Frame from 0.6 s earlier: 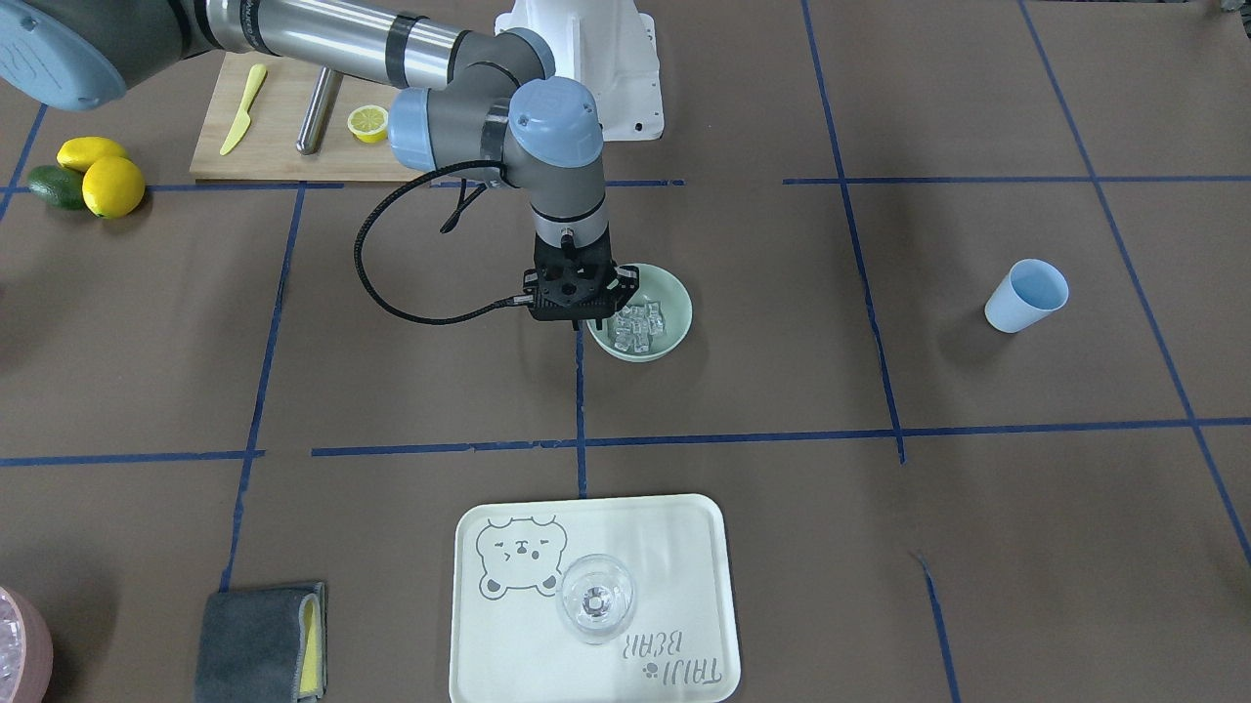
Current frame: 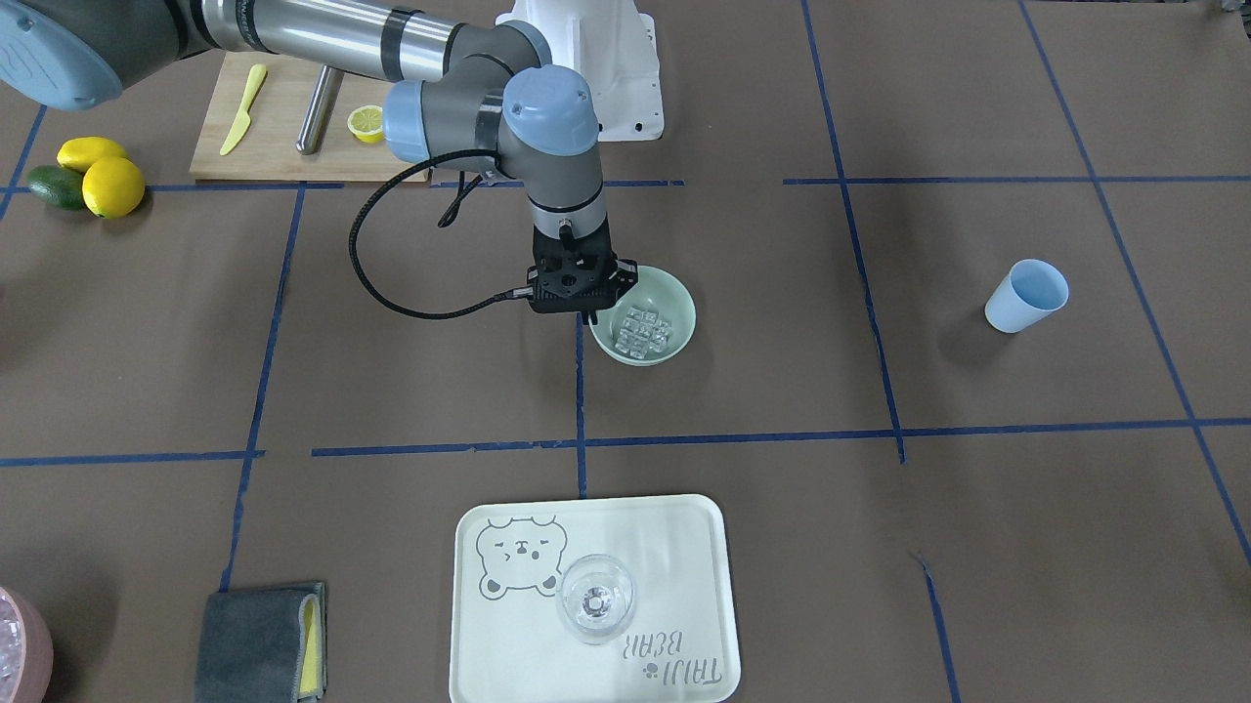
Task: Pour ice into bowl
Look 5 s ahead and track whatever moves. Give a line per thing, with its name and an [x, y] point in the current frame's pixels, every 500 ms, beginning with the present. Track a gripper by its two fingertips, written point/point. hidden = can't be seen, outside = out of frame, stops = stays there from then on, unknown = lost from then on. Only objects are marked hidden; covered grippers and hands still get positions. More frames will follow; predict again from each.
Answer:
green bowl with ice: [643, 316] [505, 313] [367, 309] [253, 307] [215, 309] [178, 312] stops
robot's right gripper: [594, 318]/[591, 318] [529, 301]/[526, 302] [330, 326]/[326, 328] [189, 325]/[186, 326] [125, 330]/[122, 331] [120, 334]/[116, 335] [100, 332]/[52, 347] outside outside outside outside

